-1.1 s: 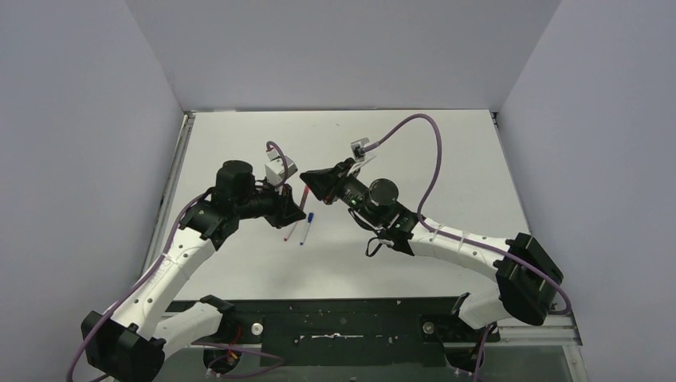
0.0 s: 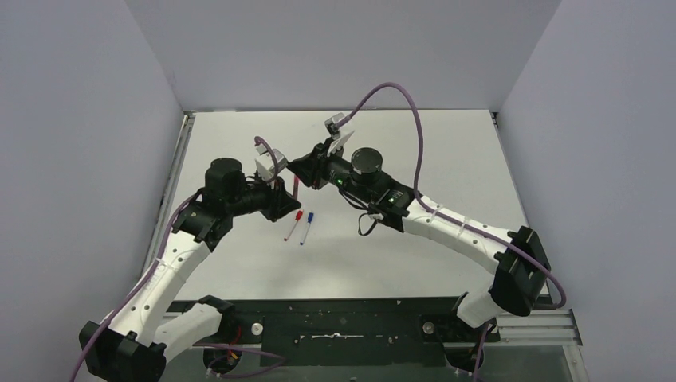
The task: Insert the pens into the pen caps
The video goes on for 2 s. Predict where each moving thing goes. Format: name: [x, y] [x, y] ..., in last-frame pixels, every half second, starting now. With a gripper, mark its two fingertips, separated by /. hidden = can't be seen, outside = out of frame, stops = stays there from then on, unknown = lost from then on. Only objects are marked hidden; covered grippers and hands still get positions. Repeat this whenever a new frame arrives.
pink pen with translucent cap: [296, 190] [299, 189] [291, 201] [282, 215] [280, 220]
robot's left gripper: [298, 200]/[300, 202] [300, 197]/[302, 199] [285, 216]/[288, 217] [276, 224]/[279, 225] [272, 231]/[278, 233]
robot's right gripper: [288, 166]/[292, 164] [309, 165]/[321, 159] [340, 166]/[354, 160] [348, 181]/[362, 176] [351, 184]/[366, 178]

